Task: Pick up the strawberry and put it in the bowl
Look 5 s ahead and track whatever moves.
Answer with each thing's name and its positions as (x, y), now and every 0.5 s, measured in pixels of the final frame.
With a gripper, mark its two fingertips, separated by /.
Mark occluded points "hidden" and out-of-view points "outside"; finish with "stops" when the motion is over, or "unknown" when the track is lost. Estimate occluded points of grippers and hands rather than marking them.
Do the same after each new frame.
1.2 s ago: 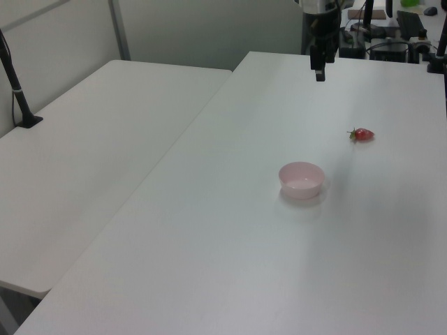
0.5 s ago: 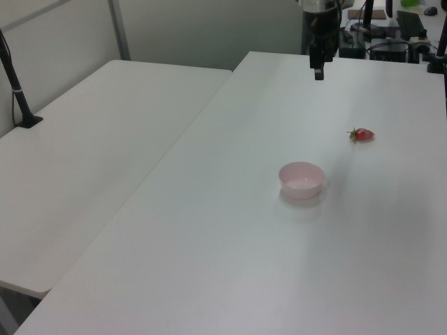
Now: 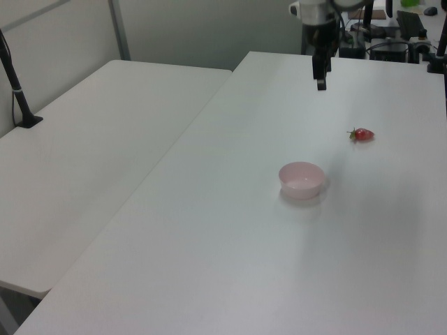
red strawberry: (362, 135) (362, 135) (362, 135) (362, 135) (363, 135) (355, 111) (343, 95) (321, 131) (308, 167) (307, 179) (307, 179)
gripper: (328, 71)/(323, 88) (336, 100)/(336, 116) (351, 124)/(355, 139) (356, 129)/(362, 143) (360, 132)/(364, 139) (359, 123)/(362, 130) (340, 86)/(341, 92) (320, 129)/(321, 137) (306, 161)/(306, 176) (301, 132)/(297, 151) unknown

